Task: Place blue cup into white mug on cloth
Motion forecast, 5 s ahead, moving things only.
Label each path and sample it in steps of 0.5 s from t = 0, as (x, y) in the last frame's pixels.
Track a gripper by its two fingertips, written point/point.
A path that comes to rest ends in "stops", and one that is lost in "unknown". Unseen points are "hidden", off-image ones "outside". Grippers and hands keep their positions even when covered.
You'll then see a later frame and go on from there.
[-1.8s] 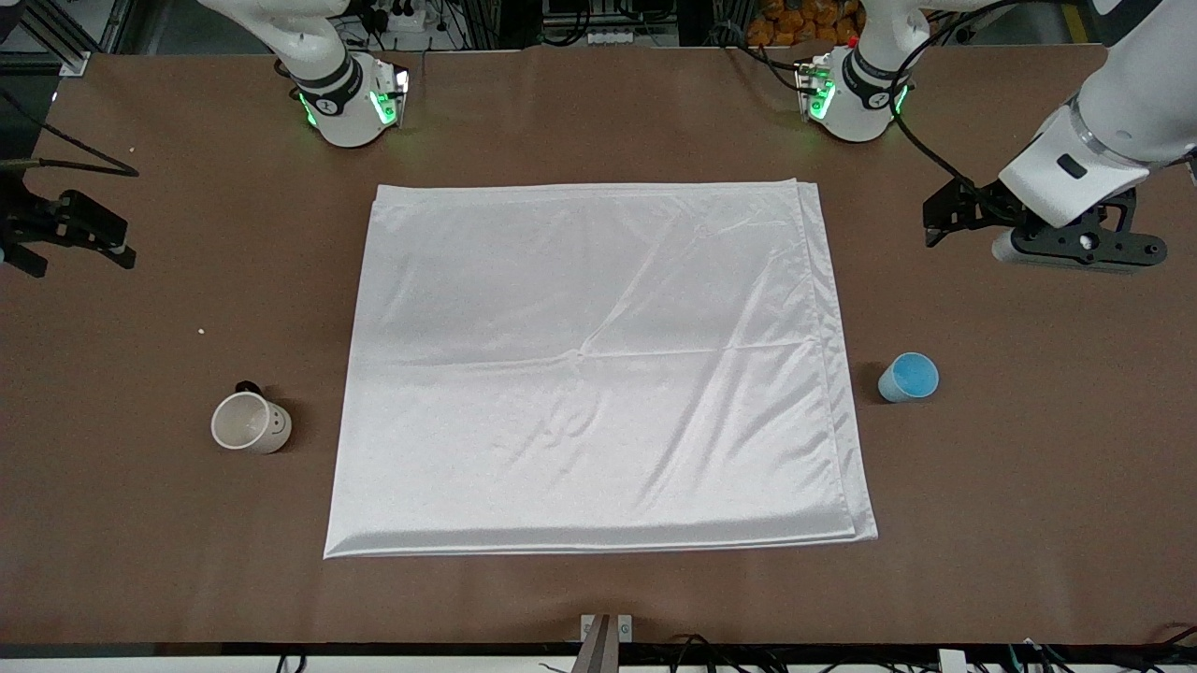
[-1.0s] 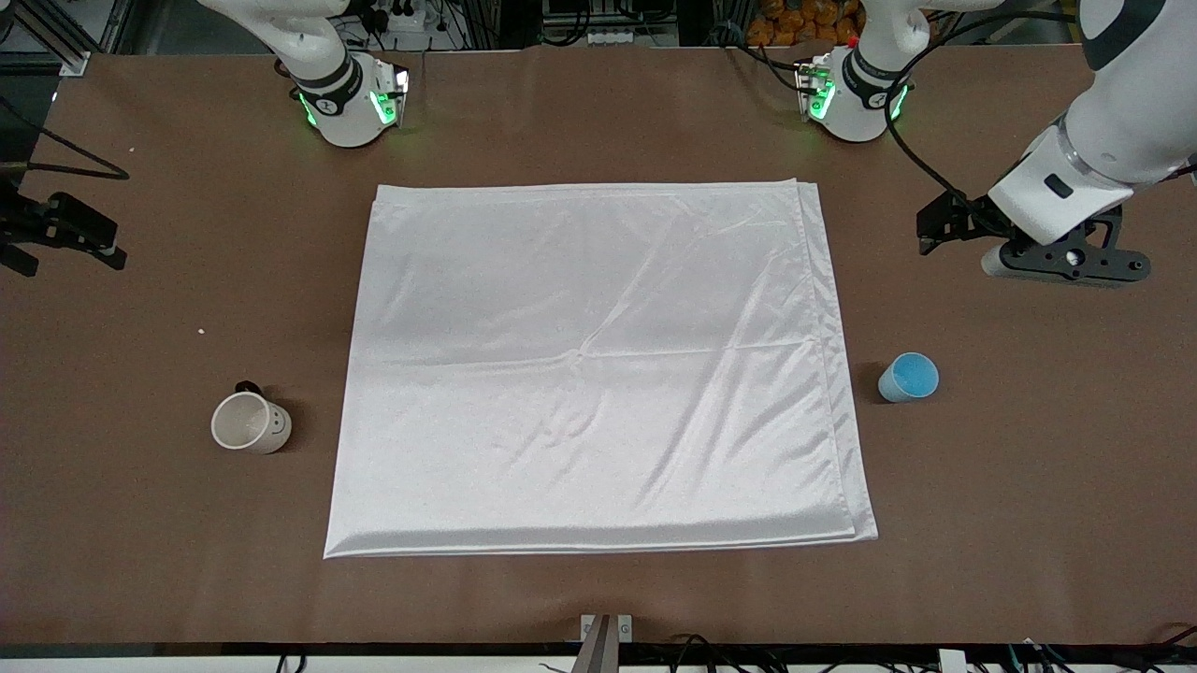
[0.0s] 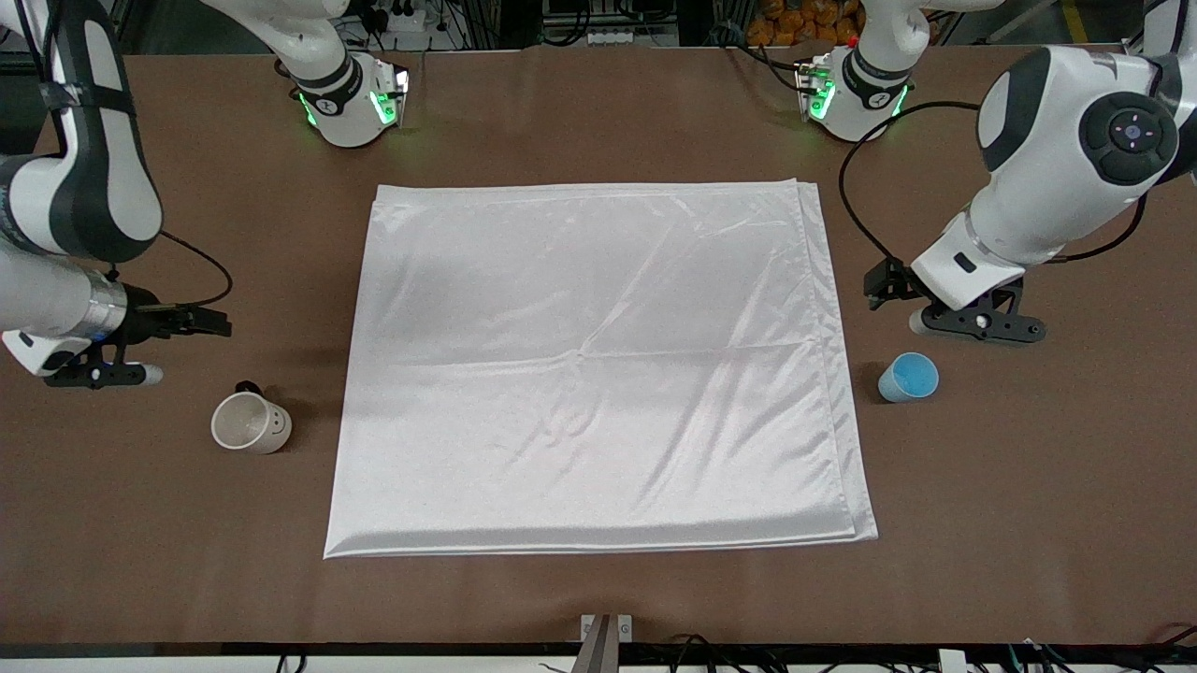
white mug: (251, 421) (251, 421) (251, 421) (251, 421) (251, 422) (253, 431) (258, 435) (286, 440) (345, 438) (426, 413) (506, 388)
blue cup: (909, 378) (909, 378) (909, 378) hidden hidden hidden hidden hidden hidden hidden (965, 398)
robot's left gripper: (874, 305)/(940, 314) (872, 339)/(933, 350) (855, 361)/(911, 371) (865, 369)/(919, 382) (864, 371)/(916, 384) (860, 371)/(911, 385) (867, 374)/(918, 387) (876, 380)/(905, 387) (885, 383)/(894, 385) (894, 391)/(896, 391) (925, 398)/(927, 399)
robot's right gripper: (171, 331)/(226, 329) (212, 343)/(262, 340) (219, 368)/(267, 354) (220, 390)/(265, 367) (221, 406)/(265, 383) (240, 409)/(263, 398) (248, 408)/(257, 403) (280, 412)/(289, 408) (347, 406)/(357, 404) (440, 381)/(451, 381) (513, 357)/(523, 357)

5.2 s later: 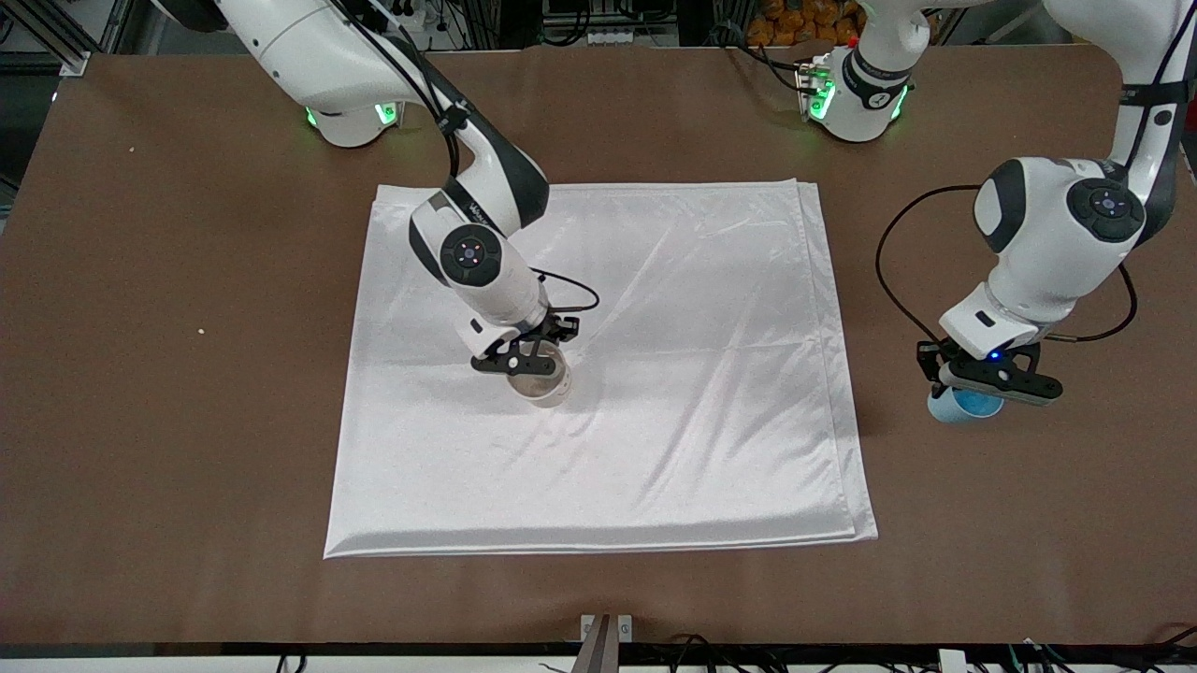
blue cup: (965, 398) (984, 350) (961, 342) (941, 335) (892, 312) (825, 294) (757, 277) (697, 302) (637, 328) (576, 353) (557, 365)
robot's left gripper: (937, 395)/(940, 395) (954, 343)/(957, 344) (931, 336)/(933, 337) (911, 327)/(914, 328) (862, 303)/(865, 304) (792, 277)/(795, 278) (730, 263)/(732, 265) (667, 301)/(669, 303) (592, 325)/(593, 327) (558, 343)/(559, 344) (540, 352)/(542, 353)
robot's right gripper: (545, 340)/(555, 340) (555, 344)/(565, 345) (556, 345)/(570, 347) (538, 345)/(585, 352) (515, 328)/(566, 337) (433, 364)/(487, 368) (319, 400)/(372, 399) (307, 386)/(357, 380) (268, 348)/(318, 340) (223, 315)/(277, 306) (142, 281)/(207, 272)

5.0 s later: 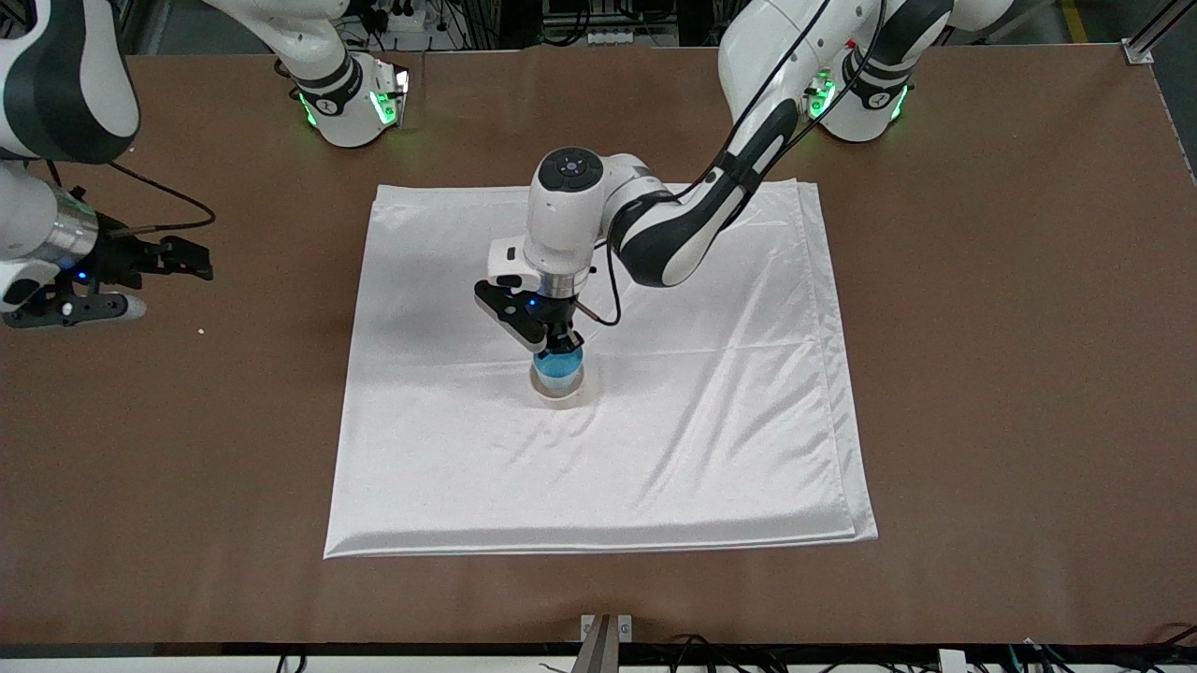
robot's left gripper: (540, 352)/(542, 353) (540, 358)/(541, 359) (541, 364)/(543, 365) (539, 362)/(542, 364) (523, 352)/(551, 376) (545, 332)/(590, 364) (624, 298)/(683, 326) (721, 252)/(791, 270) (798, 256)/(871, 265) (839, 271)/(912, 276) (862, 278)/(935, 283)
robot's right gripper: (142, 281)/(207, 272) (63, 272)/(141, 264) (30, 281)/(116, 272) (66, 315)/(145, 306) (65, 300)/(145, 291) (53, 284)/(135, 276) (33, 267)/(118, 260) (33, 267)/(114, 260) (40, 261)/(117, 259) stops

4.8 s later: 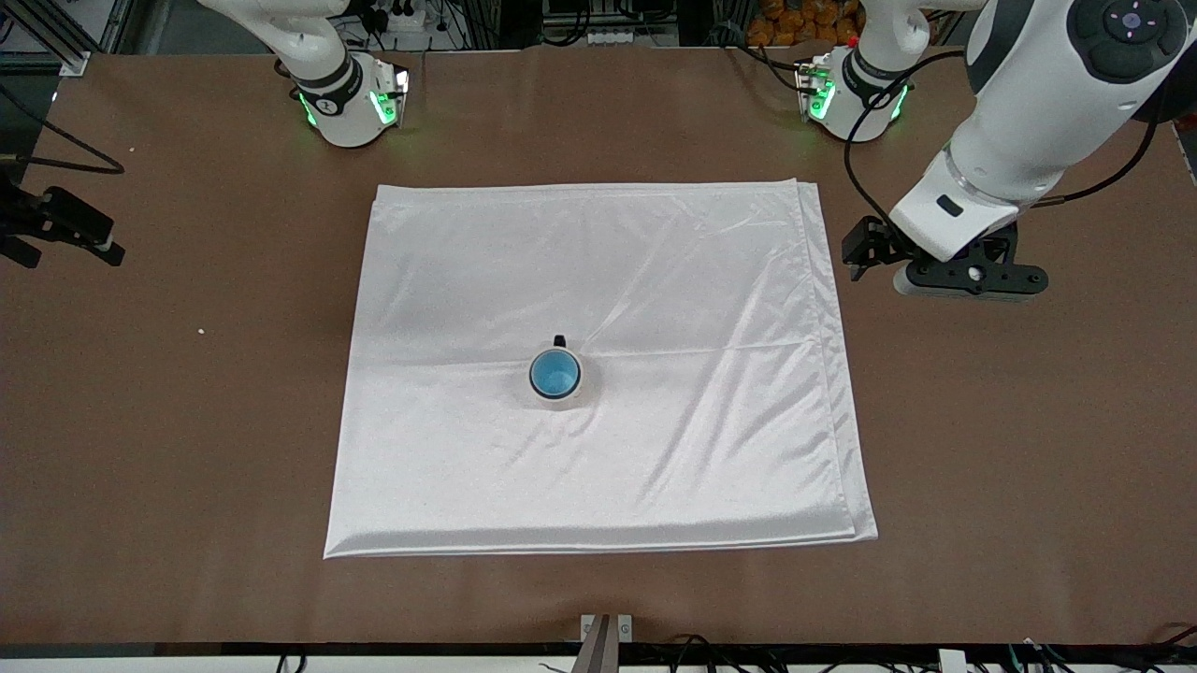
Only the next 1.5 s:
robot's left gripper: (855, 276)/(928, 281) (863, 278)/(936, 283) (867, 276)/(940, 282) (891, 281)/(964, 285)

